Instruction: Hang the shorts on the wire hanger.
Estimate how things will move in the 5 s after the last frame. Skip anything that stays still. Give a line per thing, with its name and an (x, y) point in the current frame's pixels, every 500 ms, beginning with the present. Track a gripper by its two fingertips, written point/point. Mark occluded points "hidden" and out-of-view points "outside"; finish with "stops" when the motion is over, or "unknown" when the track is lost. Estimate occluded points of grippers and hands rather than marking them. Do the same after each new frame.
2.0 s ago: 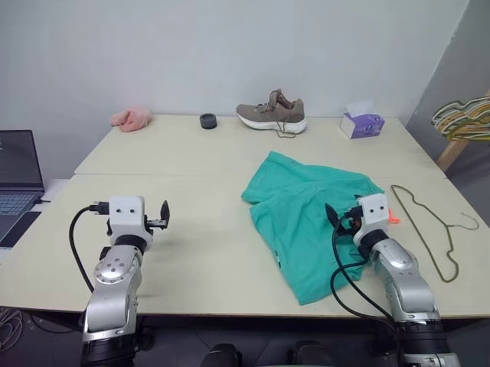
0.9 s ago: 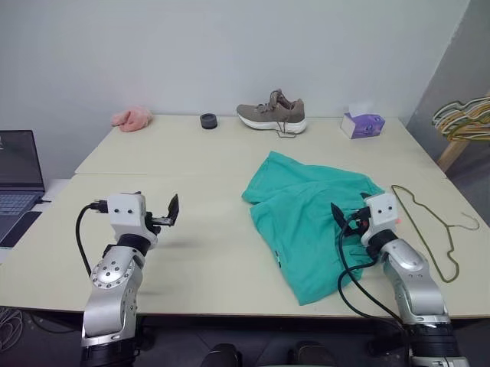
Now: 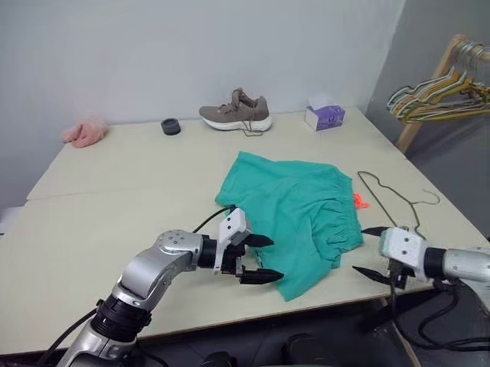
teal shorts: (289, 216) (285, 216) (266, 214) (248, 211) (243, 212) (243, 211) (248, 220) (247, 252) (251, 260) (259, 265) (253, 267)
olive green wire hanger: (399, 206) (392, 205) (394, 205) (395, 206) (394, 205) (398, 206) (402, 208) (410, 214) (413, 216) (419, 219) (412, 216)
left gripper: (275, 242)/(284, 275) (255, 235)/(266, 265) (231, 214)/(245, 244) (244, 235)/(260, 266) (227, 252)/(241, 277) (220, 265)/(222, 268) (175, 259)/(175, 263) (178, 310)/(179, 313) (185, 325)/(186, 328) (197, 278)/(199, 316) (230, 207)/(240, 241)
right gripper: (352, 266)/(361, 231) (342, 249)/(341, 224) (295, 226)/(293, 219) (274, 206)/(274, 200) (277, 204)/(277, 197) (283, 206)/(283, 199) (300, 258)/(299, 253) (315, 287)/(314, 282) (324, 297)/(322, 292) (339, 301)/(325, 258) (381, 221)/(412, 210)

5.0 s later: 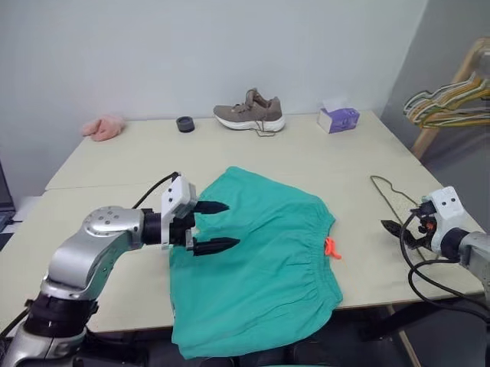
teal shorts: (253, 267) (239, 270) stops
olive green wire hanger: (412, 216) (390, 204) (403, 208) (393, 207) (394, 206) (391, 206) (377, 206) (303, 202) (269, 199) (260, 199) (259, 199)
left gripper: (230, 207)/(240, 241) (246, 200)/(254, 235) (249, 197)/(257, 232) (247, 201)/(256, 237) (247, 203)/(256, 239) (248, 202)/(256, 239) (237, 193)/(247, 226) (209, 190)/(222, 209) (218, 216)/(227, 237) (228, 231)/(234, 248) (233, 239)/(235, 244)
right gripper: (381, 221)/(412, 210) (386, 226)/(412, 212) (399, 230)/(413, 222) (385, 236)/(409, 222) (395, 226)/(421, 226) (396, 228)/(403, 226) (400, 232)/(402, 226) (340, 197)/(339, 192) (306, 182)/(305, 178) (297, 183)/(297, 176) (295, 189)/(296, 178)

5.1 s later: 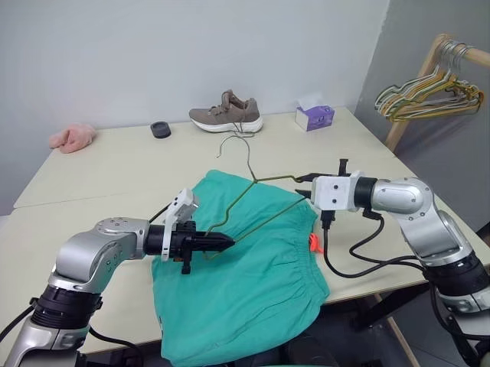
olive green wire hanger: (259, 200) (265, 214) (270, 227) (280, 229) (294, 226) (357, 238) (371, 260) (375, 260) (376, 265) (374, 261) (369, 264)
left gripper: (234, 240)/(235, 243) (225, 240)/(226, 244) (222, 243)/(223, 246) (221, 227)/(225, 236) (220, 199)/(227, 217) (210, 207)/(220, 230) (219, 210)/(226, 242) (218, 211)/(225, 243) (219, 213)/(226, 244) stops
right gripper: (295, 190)/(296, 179) (311, 228)/(314, 189) (309, 251)/(311, 229) (313, 259)/(313, 249) (323, 260)/(324, 256) (370, 283)/(371, 280) (381, 311)/(382, 307) (380, 312)/(382, 308) (382, 318)/(384, 315) (380, 311)/(382, 308) (376, 316)/(377, 312)

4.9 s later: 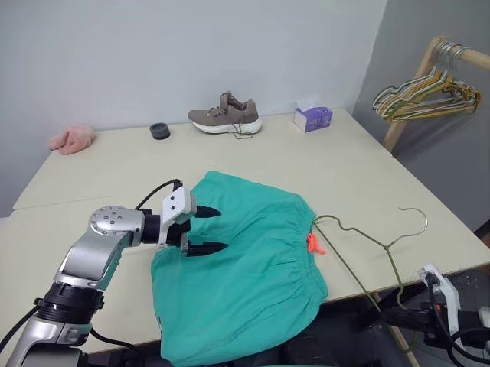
teal shorts: (237, 271) (236, 270) (235, 268) (237, 261) (231, 266) (228, 270) (227, 269) (222, 270) (220, 270) stops
olive green wire hanger: (374, 265) (352, 263) (325, 234) (305, 199) (274, 213) (257, 227) (261, 217) (253, 216) (245, 214) (244, 221) (246, 222)
left gripper: (222, 213)/(229, 245) (221, 212)/(229, 244) (220, 208)/(230, 239) (203, 167)/(221, 191) (216, 160)/(226, 192) (225, 187)/(226, 222) (214, 196)/(213, 230) (216, 203)/(215, 236) (210, 208)/(215, 239) (213, 229)/(215, 232) (211, 233)/(213, 236)
right gripper: (379, 316)/(381, 312) (362, 316)/(364, 312) (328, 276)/(330, 273) (314, 242)/(315, 239) (306, 242)/(307, 239) (302, 242)/(303, 238) (302, 240)/(304, 237) (298, 237)/(299, 233) (293, 233)/(294, 229) (292, 236)/(292, 232) (355, 236)/(360, 202)

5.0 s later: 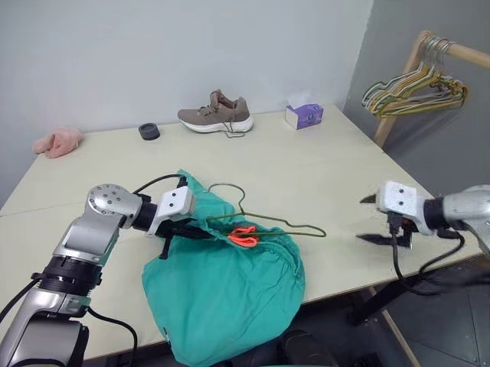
teal shorts: (220, 274) (220, 274) (220, 274) (227, 268) (228, 268) (228, 268) (230, 269) (232, 269) (231, 272) (230, 280) (231, 281)
olive green wire hanger: (246, 222) (245, 219) (245, 216) (242, 211) (236, 214) (235, 216) (242, 218) (247, 218) (250, 222) (241, 241) (247, 245)
left gripper: (211, 233)/(213, 236) (213, 231)/(214, 234) (214, 229)/(215, 232) (209, 228)/(211, 231) (200, 230)/(202, 234) (198, 231)/(199, 234) (200, 230)/(202, 233) (204, 227)/(205, 230) (204, 226)/(206, 229) (204, 247)/(205, 250) (208, 248)/(210, 251)
right gripper: (355, 236)/(360, 202) (313, 261)/(323, 231) (277, 278)/(293, 253) (291, 250)/(297, 242) (296, 241)/(298, 239) (297, 241)/(298, 239) (300, 243)/(301, 240) (301, 246)/(303, 243) (301, 253)/(302, 250) (299, 261)/(301, 258) (319, 288)/(325, 257)

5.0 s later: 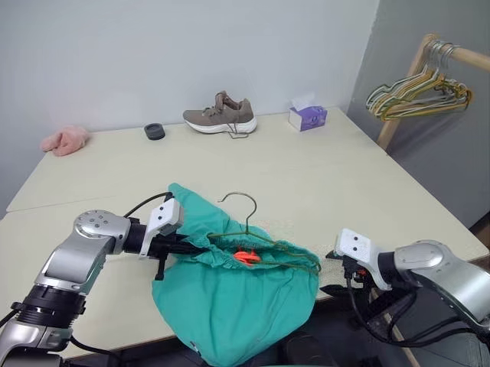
teal shorts: (231, 281) (231, 281) (231, 281) (229, 275) (228, 273) (229, 274) (229, 275) (230, 273) (228, 272) (236, 271) (239, 270)
olive green wire hanger: (247, 245) (249, 244) (252, 243) (245, 230) (237, 226) (244, 228) (249, 231) (251, 223) (250, 219) (247, 218) (239, 225)
left gripper: (208, 248)/(210, 251) (211, 246)/(212, 249) (213, 245)/(214, 248) (201, 223)/(214, 252) (203, 237)/(208, 245) (210, 241)/(212, 244) (213, 239)/(215, 242) (213, 229)/(215, 232) (212, 227)/(214, 230) (208, 230)/(209, 233) (201, 231)/(202, 234)
right gripper: (319, 288)/(325, 257) (317, 280)/(319, 258) (299, 261)/(299, 252) (290, 246)/(292, 241) (285, 240)/(286, 234) (296, 246)/(298, 231) (308, 262)/(311, 231) (288, 263)/(304, 235) (284, 258)/(300, 240) (298, 248)/(302, 243) (302, 250)/(304, 247)

